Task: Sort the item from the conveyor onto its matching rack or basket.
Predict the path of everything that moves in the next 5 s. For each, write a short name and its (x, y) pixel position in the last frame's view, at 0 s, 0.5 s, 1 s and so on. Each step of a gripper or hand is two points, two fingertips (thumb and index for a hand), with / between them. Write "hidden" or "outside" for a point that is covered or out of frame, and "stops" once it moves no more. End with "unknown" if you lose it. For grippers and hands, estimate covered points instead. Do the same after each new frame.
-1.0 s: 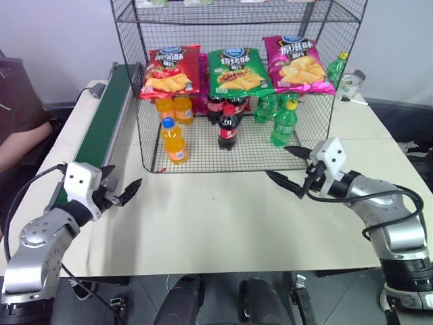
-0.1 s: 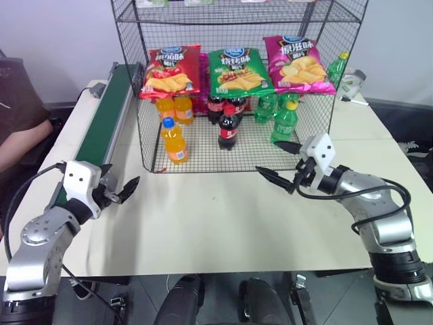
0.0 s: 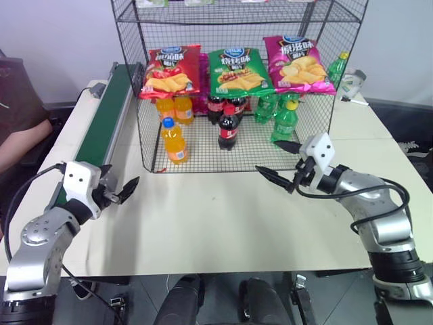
orange soda bottle with blue cap: (174, 142) (174, 142) (173, 142) (106, 114) (99, 58) (108, 68) (102, 81) (93, 98) (84, 115) (74, 133) (66, 153)
left gripper: (112, 165)/(139, 176) (112, 165)/(139, 177) (109, 165)/(137, 175) (106, 162)/(135, 172) (78, 158)/(112, 160) (46, 161)/(83, 160) (43, 156)/(79, 152) (45, 155)/(81, 151) (46, 157)/(82, 154) (47, 158)/(83, 154) (47, 154)/(80, 150)
right gripper: (255, 166)/(273, 142) (252, 167)/(271, 143) (251, 167)/(270, 144) (246, 165)/(265, 142) (243, 165)/(262, 141) (234, 167)/(252, 144) (223, 168)/(242, 143) (216, 173)/(234, 147) (211, 180)/(229, 153) (207, 187)/(224, 159) (206, 191)/(222, 162)
person's hand: outside (50, 120)/(49, 137) (161, 116)/(170, 123) (78, 86)/(96, 81) (80, 40)/(95, 37) (70, 41)/(100, 37) outside outside outside outside outside

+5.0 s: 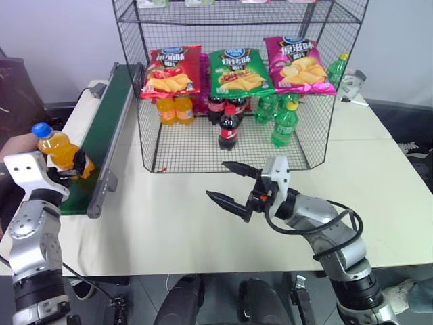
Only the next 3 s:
orange soda bottle with blue cap: (66, 153) (66, 162) (123, 150) (173, 140) (174, 142) (175, 144) (176, 145)
left gripper: (47, 154)/(80, 150) (46, 152)/(76, 144) (107, 140)/(134, 136) (159, 130)/(184, 129) (154, 130)/(180, 132) (149, 130)/(175, 135) (141, 138)/(168, 147)
right gripper: (206, 191)/(222, 162) (205, 190)/(221, 162) (217, 182)/(235, 156) (228, 175)/(248, 151) stops

